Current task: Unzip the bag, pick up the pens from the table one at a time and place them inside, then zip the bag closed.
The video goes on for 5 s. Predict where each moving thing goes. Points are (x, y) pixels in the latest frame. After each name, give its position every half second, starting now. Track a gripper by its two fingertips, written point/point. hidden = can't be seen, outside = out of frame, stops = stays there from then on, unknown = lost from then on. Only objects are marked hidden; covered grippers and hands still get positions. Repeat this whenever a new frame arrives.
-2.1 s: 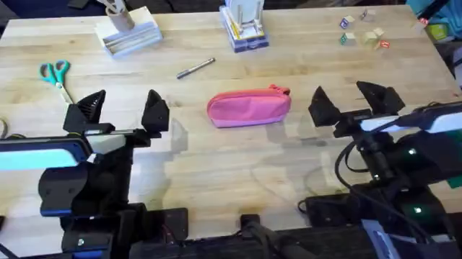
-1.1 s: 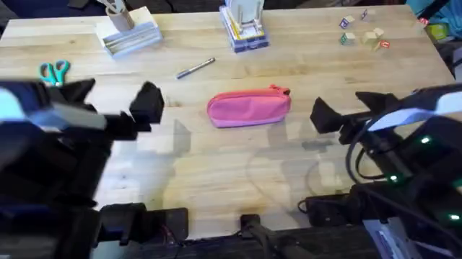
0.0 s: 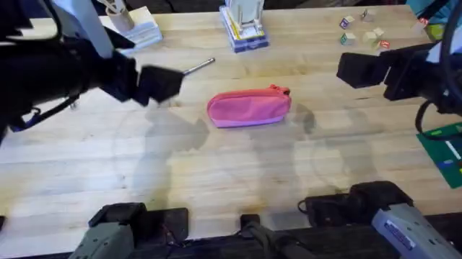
robot's left gripper: (136, 41)/(177, 65) (171, 63)/(190, 105) (188, 73)/(199, 109) (198, 72)/(206, 106) (214, 79)/(218, 112) (221, 87)/(223, 119) (223, 86)/(226, 116) (225, 101)/(225, 101) stops
robot's right gripper: (346, 54)/(393, 49) (346, 54)/(393, 49) (346, 54)/(393, 49) (346, 54)/(393, 49) (346, 54)/(393, 49) (346, 54)/(393, 49) (346, 55)/(393, 49) (332, 58)/(372, 54) (292, 59)/(321, 59) (266, 76)/(292, 74) (258, 79)/(282, 77)

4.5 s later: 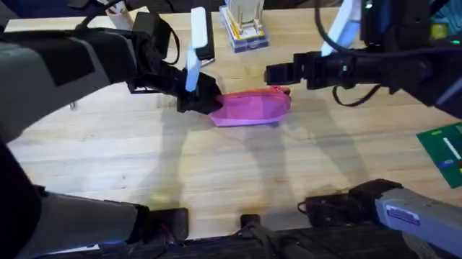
robot's left gripper: (225, 101)/(225, 101) (225, 101)/(225, 101) (225, 101)/(225, 101) (225, 101)/(225, 101) (225, 101)/(225, 101) (224, 100)/(224, 100) (224, 101)/(224, 101) (224, 100)/(224, 100) (224, 95)/(225, 105) (223, 84)/(226, 114) (194, 63)/(205, 102)
robot's right gripper: (266, 76)/(292, 74) (258, 79)/(282, 77) (266, 87)/(271, 86) (270, 80)/(270, 80) (273, 77)/(273, 77) (232, 81)/(232, 81) (209, 90)/(209, 90) (217, 102)/(244, 87) (244, 105)/(273, 83) (249, 109)/(278, 86) (268, 95)/(297, 66)

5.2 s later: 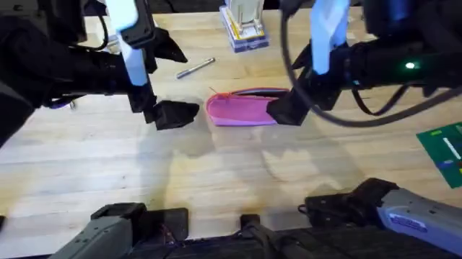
robot's left gripper: (188, 60)/(201, 101) (184, 59)/(198, 101) (184, 59)/(198, 101) (184, 59)/(198, 101) (184, 59)/(198, 101) (184, 58)/(198, 101) (184, 59)/(198, 101) (173, 51)/(192, 91) (174, 33)/(199, 61) (177, 37)/(200, 57) (182, 62)/(202, 77)
robot's right gripper: (268, 101)/(290, 66) (271, 88)/(274, 78) (262, 95)/(262, 95) (253, 91)/(253, 91) (251, 100)/(251, 100) (248, 117)/(255, 89) (249, 114)/(257, 83) (278, 106)/(301, 64) (294, 104)/(325, 63) stops

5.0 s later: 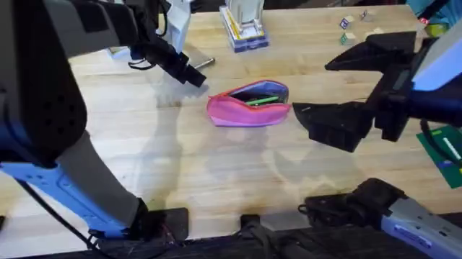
silver pen: (196, 68) (196, 68) (196, 65) (196, 62) (196, 59) (229, 62) (263, 66) (273, 78) (268, 95) (261, 96) (262, 97)
robot's left gripper: (182, 62)/(202, 77) (182, 63)/(202, 78) (182, 65)/(202, 79) (193, 72)/(194, 72) (189, 59)/(189, 59) (193, 42)/(193, 42) (247, 62)/(247, 62) (258, 77)/(258, 77) (258, 93)/(258, 93) (241, 82)/(261, 104) (241, 68)/(264, 94)
robot's right gripper: (293, 101)/(326, 65) (294, 101)/(326, 65) (293, 101)/(326, 65) (294, 101)/(326, 65) (292, 93)/(326, 56) (296, 93)/(330, 55) (329, 101)/(367, 53) (328, 107)/(365, 60) stops

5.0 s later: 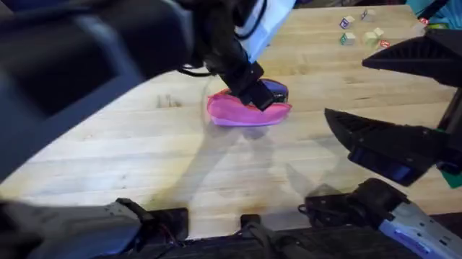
robot's left gripper: (241, 68)/(264, 94) (221, 65)/(243, 100) (165, 47)/(198, 87) (162, 65)/(187, 99) (174, 76)/(192, 108) (194, 87)/(198, 120) (198, 89)/(202, 118) stops
robot's right gripper: (328, 107)/(365, 60) (328, 107)/(365, 60) (328, 107)/(365, 60) (328, 107)/(365, 60) (327, 109)/(363, 62) (270, 81)/(302, 51) (213, 103)/(227, 62) (212, 114)/(215, 76) (208, 113)/(209, 79) (209, 112)/(209, 88) (208, 100)/(208, 98)

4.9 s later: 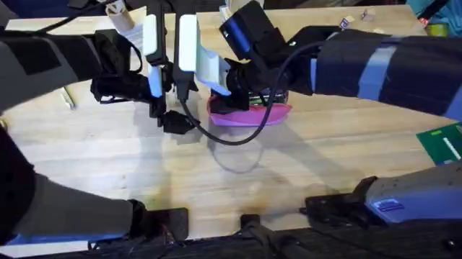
robot's left gripper: (199, 89)/(202, 118) (199, 88)/(202, 118) (201, 86)/(205, 116) (217, 82)/(219, 112) (222, 98)/(222, 99) (222, 98)/(222, 99) (222, 98)/(222, 99) (222, 98)/(222, 99) (221, 85)/(224, 111) (206, 75)/(211, 103) (168, 62)/(182, 90)
robot's right gripper: (209, 102)/(209, 97) (206, 91)/(206, 91) (211, 79)/(211, 79) (211, 79)/(211, 79) (211, 79)/(211, 79) (241, 82)/(241, 82) (287, 62)/(288, 61) (270, 64)/(301, 49) (263, 68)/(294, 55) (260, 60)/(292, 50) (212, 68)/(243, 60)

